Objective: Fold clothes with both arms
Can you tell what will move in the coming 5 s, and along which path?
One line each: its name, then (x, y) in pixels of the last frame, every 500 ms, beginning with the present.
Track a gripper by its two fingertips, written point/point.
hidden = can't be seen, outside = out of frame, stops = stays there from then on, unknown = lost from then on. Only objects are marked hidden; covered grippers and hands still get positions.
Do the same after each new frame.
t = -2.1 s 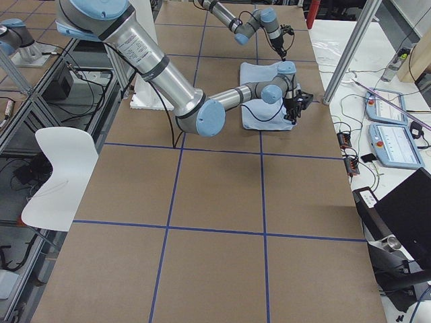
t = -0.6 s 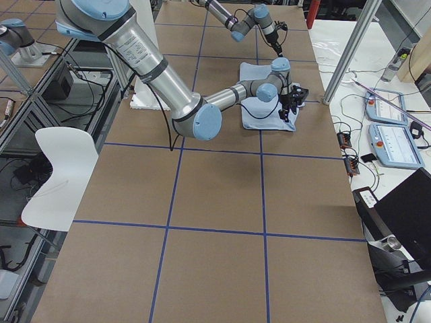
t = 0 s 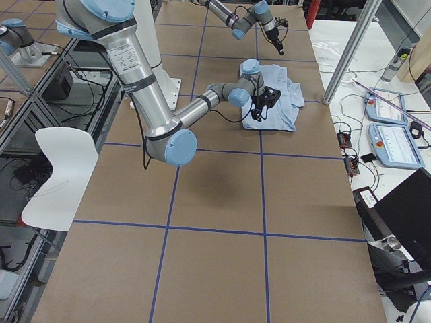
light blue shirt: (269, 97) (269, 97) (269, 97) (269, 97) (258, 99) (246, 101) (234, 103) (225, 106) (217, 108) stops
robot's left gripper: (281, 54)/(282, 55) (282, 54)/(283, 55) (282, 54)/(283, 55) (282, 54)/(283, 55) (282, 54)/(283, 55) (281, 54)/(282, 55) (269, 56)/(270, 56) (251, 60)/(253, 60) (242, 65)/(245, 66) (234, 68)/(238, 70) (230, 67)/(234, 69)
robot's right gripper: (268, 109)/(260, 121) (257, 111)/(248, 123) (257, 117)/(248, 128) (254, 123)/(248, 130) (247, 121)/(247, 121) (222, 106)/(222, 106) (184, 108)/(184, 108) (161, 114)/(160, 115) (183, 103)/(176, 110) (223, 101)/(213, 111) (232, 100)/(223, 111)

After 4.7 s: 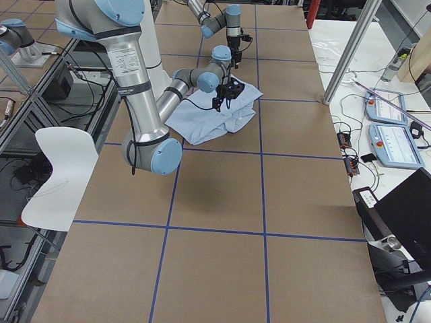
light blue shirt: (214, 109) (214, 109) (214, 109) (214, 109) (219, 105) (232, 96) (247, 90) stops
robot's left gripper: (232, 68)/(237, 70) (227, 66)/(232, 68) (222, 72)/(226, 75) (223, 76)/(226, 78) (232, 74)/(232, 74) (261, 67)/(261, 67) (285, 67)/(285, 67) (279, 61)/(282, 62) (270, 55)/(272, 57) (268, 54)/(271, 56) (267, 54)/(269, 55)
robot's right gripper: (228, 101)/(219, 111) (234, 99)/(225, 111) (237, 102)/(228, 113) (238, 104)/(230, 116) (240, 105)/(231, 117) (240, 105)/(231, 117) (241, 104)/(232, 116) (238, 94)/(231, 106) (225, 91)/(223, 102) (219, 87)/(224, 95) (217, 88)/(225, 94)

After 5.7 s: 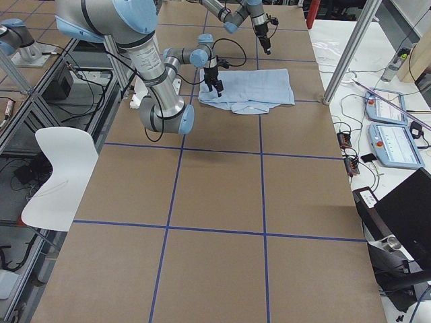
light blue shirt: (247, 90) (247, 90) (247, 90) (247, 90) (247, 90) (247, 90) (247, 92) (246, 94) (246, 99) stops
robot's right gripper: (212, 92)/(220, 97) (211, 96)/(219, 101) (214, 106)/(223, 110) (214, 112)/(224, 117) (220, 104)/(229, 109) (232, 96)/(240, 101) (237, 100)/(245, 105) (240, 114)/(248, 120) (242, 120)/(252, 126) (242, 117)/(250, 125) (231, 105)/(228, 115)

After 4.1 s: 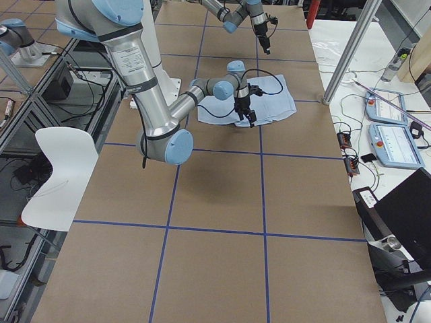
robot's left gripper: (266, 54)/(269, 55) (266, 53)/(269, 55) (266, 53)/(268, 55) (266, 53)/(268, 55) (266, 53)/(268, 54) (266, 52)/(269, 54) (266, 52)/(269, 54) (266, 52)/(269, 54) (266, 52)/(269, 53) (265, 52)/(268, 53) (256, 57)/(260, 58)
robot's right gripper: (242, 121)/(252, 127) (240, 113)/(245, 122) (227, 102)/(220, 112) (219, 104)/(208, 110) (212, 109)/(201, 115) (212, 110)/(200, 115) (211, 111)/(199, 117) (209, 113)/(198, 118) (205, 114)/(202, 116) (204, 114)/(204, 114) (199, 108)/(199, 108)

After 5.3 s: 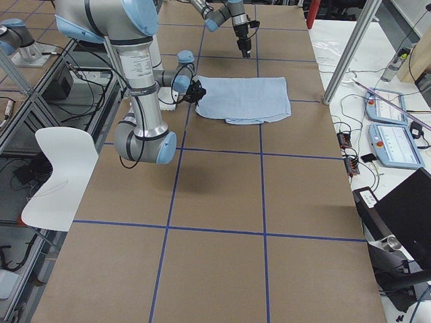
light blue shirt: (243, 100) (243, 100) (242, 100) (242, 100) (242, 100) (242, 100) (240, 99) (241, 98) (244, 98) (250, 98) (255, 98)
robot's left gripper: (246, 59)/(249, 59) (220, 71)/(224, 72) (204, 75)/(208, 78) (198, 77)/(202, 80) (196, 79)/(198, 81) (196, 80)/(196, 80) (195, 76)/(195, 76) (193, 65)/(193, 65) (213, 64)/(213, 64) (241, 65)/(241, 65) (263, 68)/(263, 68)
robot's right gripper: (197, 106)/(197, 106) (196, 107)/(196, 107) (196, 108)/(196, 108) (196, 108)/(196, 108) (196, 107)/(196, 108) (196, 108)/(196, 108) (196, 106)/(196, 107) (196, 96)/(195, 96) (214, 90)/(214, 90) (247, 92)/(247, 92) (269, 97)/(268, 97)

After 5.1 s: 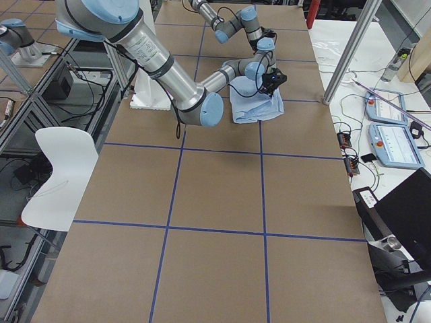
robot's left gripper: (266, 69)/(266, 69) (270, 72)/(271, 72) (273, 73)/(274, 73) (276, 70)/(279, 71) (280, 61)/(283, 63) (277, 47)/(278, 50) (274, 27)/(273, 30) (269, 10)/(264, 15) (254, 1)/(249, 7) outside/(247, 3) outside/(249, 2)
robot's right gripper: (272, 97)/(272, 97) (278, 98)/(278, 98) (281, 101)/(280, 101) (291, 97)/(282, 105) (296, 111)/(287, 123) (296, 135)/(294, 150) (295, 157)/(298, 174) (273, 180)/(277, 201) (254, 193)/(257, 215) (252, 191)/(255, 213) (250, 195)/(253, 217)

